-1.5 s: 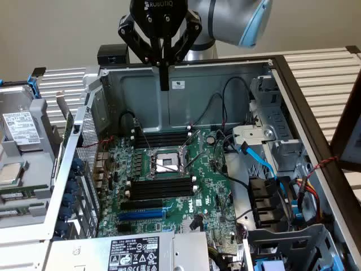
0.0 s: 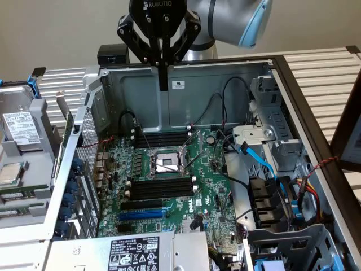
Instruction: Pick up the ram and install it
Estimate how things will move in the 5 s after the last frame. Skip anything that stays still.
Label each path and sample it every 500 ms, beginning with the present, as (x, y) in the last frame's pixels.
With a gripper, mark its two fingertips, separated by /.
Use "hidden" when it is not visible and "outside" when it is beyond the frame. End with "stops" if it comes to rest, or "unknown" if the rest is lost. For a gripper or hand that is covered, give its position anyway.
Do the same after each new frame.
black Robotiq gripper: (162, 90)/(166, 90) (153, 91)/(157, 91) (141, 92)/(145, 92) (128, 93)/(132, 93) (115, 94)/(119, 94) (101, 95)/(105, 95) (84, 97)/(88, 97) (68, 99)/(72, 99) (55, 102)/(59, 101) (42, 104)/(46, 104) (30, 107)/(34, 107)

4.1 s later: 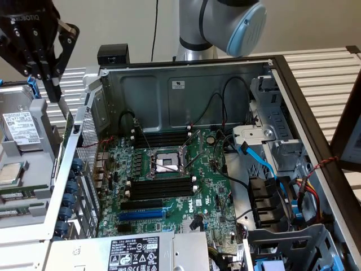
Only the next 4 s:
black Robotiq gripper: (52, 102)/(56, 102) (40, 105)/(44, 104) (28, 107)/(32, 107) (18, 109)/(20, 109) (8, 111)/(9, 110) (0, 112)/(0, 112) outside outside outside

